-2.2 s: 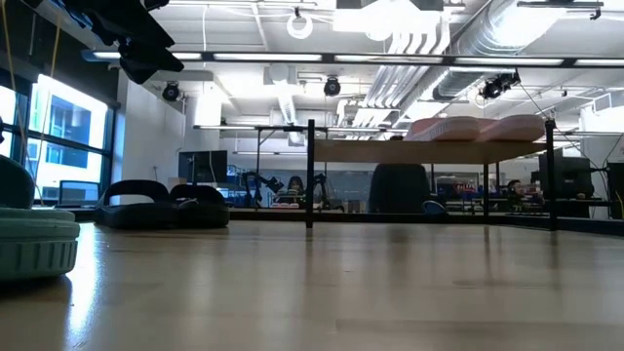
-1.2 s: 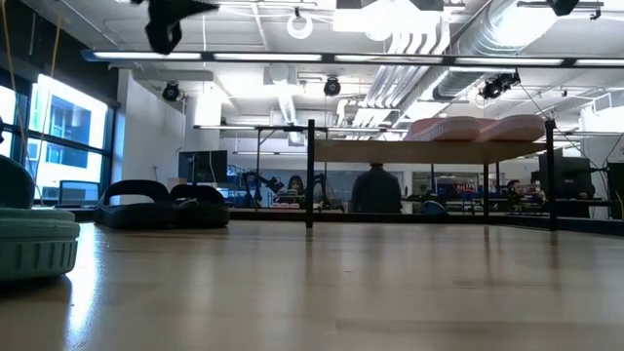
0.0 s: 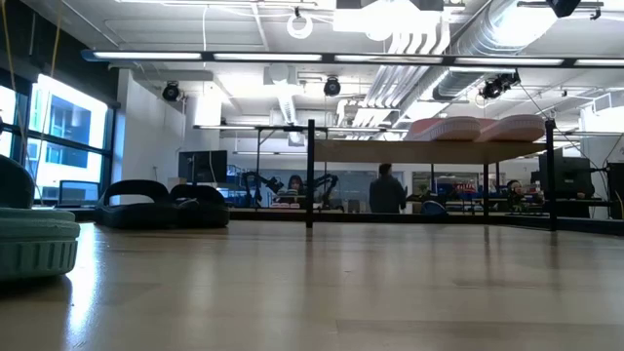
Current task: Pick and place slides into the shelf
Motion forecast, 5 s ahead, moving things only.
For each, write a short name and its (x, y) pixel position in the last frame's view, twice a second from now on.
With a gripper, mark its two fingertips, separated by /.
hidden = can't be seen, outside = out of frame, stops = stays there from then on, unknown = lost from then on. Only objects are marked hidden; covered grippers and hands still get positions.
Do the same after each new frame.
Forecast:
black slide sandal: (137, 207) (137, 207) (137, 207) (137, 207) (137, 207) (137, 207) (137, 207) (149, 179) (193, 98) (229, 32) hidden
robot's left gripper: outside (194, 70)/(205, 75) (144, 122)/(153, 133) (133, 158)/(140, 170) (129, 169)/(135, 182) (124, 184)/(128, 198) (128, 188)/(130, 193) (133, 177)/(133, 178) (178, 105)/(178, 105) outside outside

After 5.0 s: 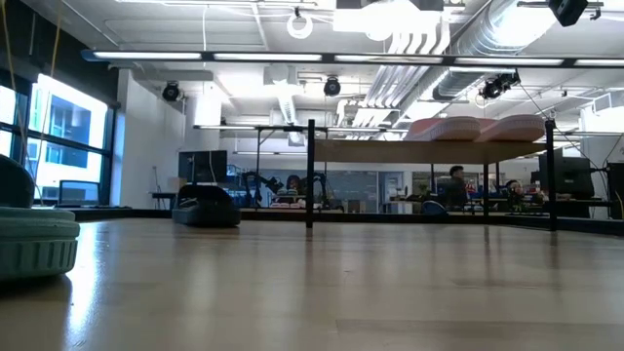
black slide sandal: hidden (371, 96) (363, 175) (354, 192) (344, 204) (337, 212) stops
robot's left gripper: outside (386, 101)/(386, 101) (365, 172)/(365, 172) (359, 173)/(359, 173) (352, 181)/(352, 181) (347, 184)/(348, 187) (347, 177)/(349, 191) (355, 159)/(357, 180) (346, 147)/(351, 161) (319, 52)/(322, 50) (281, 43)/(287, 41)

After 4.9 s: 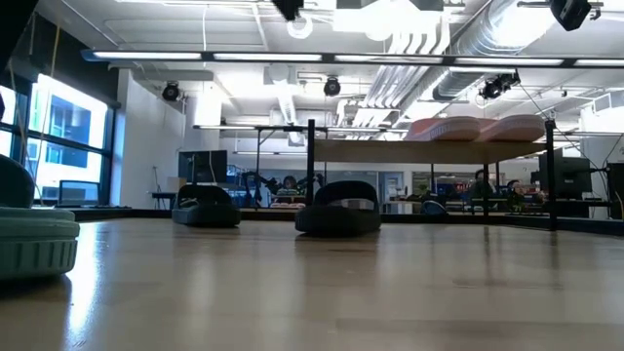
robot's left gripper: (291, 21)/(298, 15) (218, 143)/(220, 153) (208, 189)/(209, 199) (193, 195)/(194, 207) (193, 200)/(193, 202) (192, 191)/(192, 192) (208, 173)/(210, 179) (195, 165)/(199, 182) (189, 175)/(194, 192) (185, 178)/(189, 194) (189, 189)/(190, 191)

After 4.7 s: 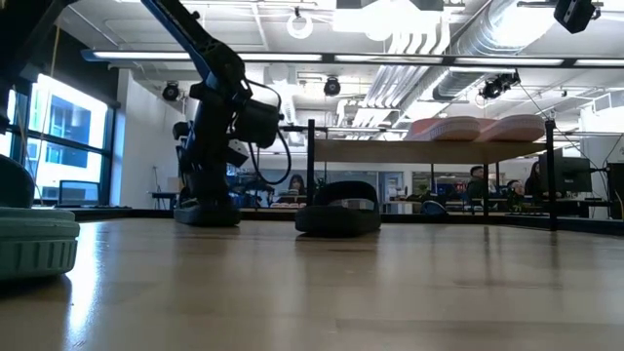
black slide sandal: (207, 208) (205, 204) (208, 155) (220, 96) hidden (423, 47) (417, 122) (409, 183) (403, 196) (400, 194) (407, 202)
robot's left gripper: (187, 182)/(191, 194) (189, 190)/(189, 191) (192, 166)/(193, 166) (223, 34)/(223, 34) outside outside (418, 133)/(418, 133) (398, 172)/(398, 172) (395, 171)/(395, 171) (397, 172)/(397, 172) (400, 174)/(402, 182)

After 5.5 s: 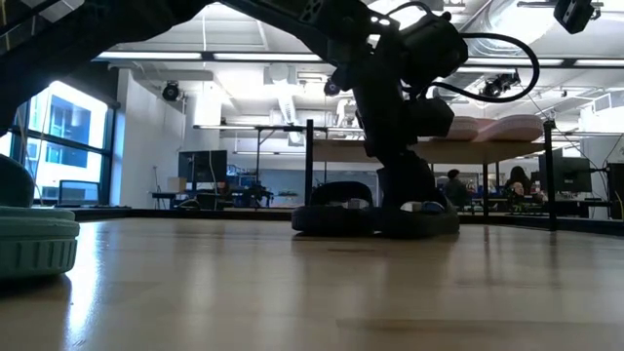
robot's left gripper: (396, 168)/(403, 185) (400, 152)/(408, 176) (387, 106)/(399, 123) (364, 4)/outside outside (274, 16)/(274, 15) (259, 177)/(259, 177) (283, 217)/(283, 217) (287, 214)/(287, 214) (295, 228)/(295, 227) (330, 230)/(331, 230)
robot's right gripper: outside outside outside outside outside (538, 5)/(538, 5) (510, 43)/(510, 43) (481, 68)/(481, 68) (470, 153)/(470, 153) (462, 215)/(462, 215) (451, 233)/(451, 233)

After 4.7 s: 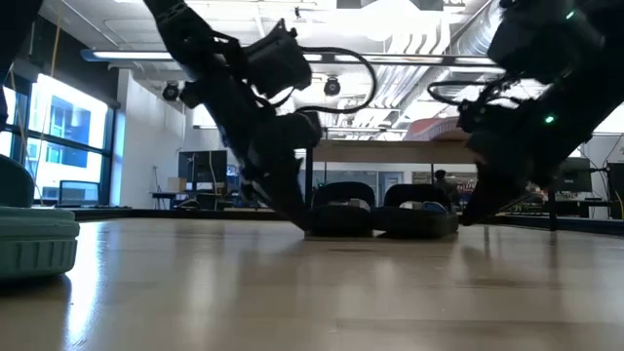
black slide sandal: (415, 214) (414, 213) (413, 212) (412, 212) (412, 212) (412, 212) (412, 212) (408, 212) (400, 212) stops
robot's left gripper: (310, 228)/(310, 228) (333, 230)/(334, 230) (326, 227)/(326, 227) (324, 228)/(324, 228) (308, 225)/(308, 225) (320, 219)/(320, 219) (326, 216)/(326, 216) stops
robot's right gripper: (458, 227)/(458, 227) (449, 231)/(449, 231) (442, 224)/(442, 224) (444, 220)/(444, 220) (468, 201)/(468, 201) (464, 230)/(464, 230) (440, 232)/(440, 232) (432, 224)/(432, 224) (460, 210)/(460, 210) (449, 212)/(449, 212) (414, 230)/(414, 230)

